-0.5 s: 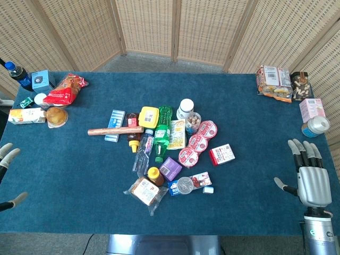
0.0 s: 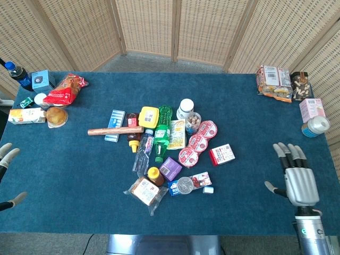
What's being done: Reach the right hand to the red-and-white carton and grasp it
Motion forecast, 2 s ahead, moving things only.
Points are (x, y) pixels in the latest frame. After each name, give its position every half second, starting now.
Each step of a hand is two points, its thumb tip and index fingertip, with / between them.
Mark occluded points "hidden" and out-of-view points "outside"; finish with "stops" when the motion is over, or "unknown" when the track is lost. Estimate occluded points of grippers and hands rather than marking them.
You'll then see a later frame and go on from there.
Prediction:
right hand: (266, 182)/(274, 145) (232, 178)/(226, 142) (223, 172)/(215, 140) (222, 168)/(217, 141) (223, 166)/(222, 146)

